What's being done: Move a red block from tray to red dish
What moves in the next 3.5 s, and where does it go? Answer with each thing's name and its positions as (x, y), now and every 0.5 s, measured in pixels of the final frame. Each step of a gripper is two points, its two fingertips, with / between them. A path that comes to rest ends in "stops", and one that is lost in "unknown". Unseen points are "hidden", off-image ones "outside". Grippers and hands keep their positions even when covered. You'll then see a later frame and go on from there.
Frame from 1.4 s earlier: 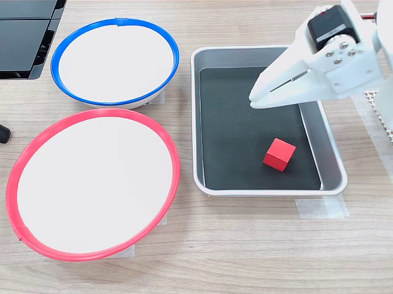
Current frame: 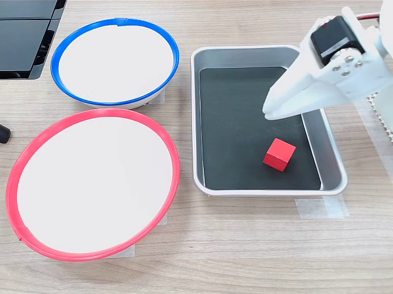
red block: (279, 154) (279, 154) (274, 152) (250, 142) (182, 152) (114, 190) (91, 203) (93, 202)
white robot gripper: (264, 111)/(266, 118) (264, 139)/(278, 133) (263, 161)/(280, 149) (233, 150)/(255, 140) (160, 149)/(187, 145) (87, 135)/(117, 155) (142, 100)/(155, 117) (228, 91)/(230, 99)

